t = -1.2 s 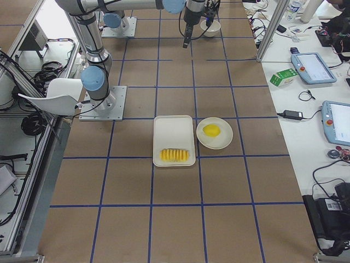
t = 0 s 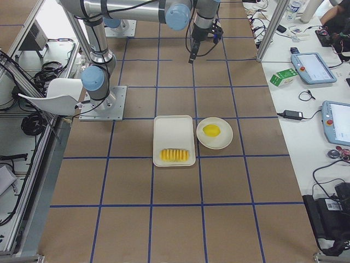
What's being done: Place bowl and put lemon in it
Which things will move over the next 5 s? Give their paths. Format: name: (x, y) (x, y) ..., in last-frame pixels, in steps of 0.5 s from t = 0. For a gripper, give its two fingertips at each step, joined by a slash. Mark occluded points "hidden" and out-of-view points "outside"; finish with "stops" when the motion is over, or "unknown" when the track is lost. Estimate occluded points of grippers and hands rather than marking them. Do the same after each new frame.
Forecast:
white bowl: (211, 28) (211, 28) (211, 28) (211, 28) (211, 28) (211, 28) (211, 28) hidden hidden hidden (194, 53)
yellow lemon: (212, 130) (212, 130) (212, 130) (212, 130) (212, 130) (209, 121) (206, 111) (204, 98) (202, 86) (198, 71) (195, 60)
left gripper: (191, 63)/(191, 56) (204, 96)/(204, 88) (213, 119)/(213, 111) (215, 127)/(214, 119) (216, 136)/(215, 127) (213, 127)/(213, 119) (210, 116)/(210, 109) (208, 104)/(208, 97) (206, 91)/(206, 85) (202, 77)/(202, 70) (199, 65)/(199, 59)
right gripper: outside outside outside outside (211, 26)/(211, 22) (211, 26)/(211, 23) (210, 26)/(210, 24) (209, 25)/(209, 22) (208, 25)/(208, 23) (199, 42)/(199, 40) (194, 48)/(194, 45)

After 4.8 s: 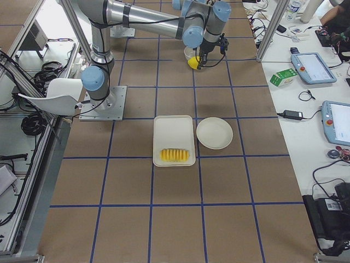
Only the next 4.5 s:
yellow lemon: (195, 63) (196, 56) (196, 48) (196, 50) (196, 53) stops
left gripper: (200, 68)/(200, 62) (199, 61)/(199, 55) (199, 53)/(199, 47) (199, 53)/(199, 48) (199, 56)/(199, 51) (199, 58)/(199, 53) (196, 54)/(196, 49) (194, 50)/(194, 45) (189, 49)/(189, 44) (184, 49)/(184, 44)
right gripper: (194, 51)/(194, 49) (194, 44)/(194, 41) (194, 37)/(194, 34) outside outside outside outside outside outside outside

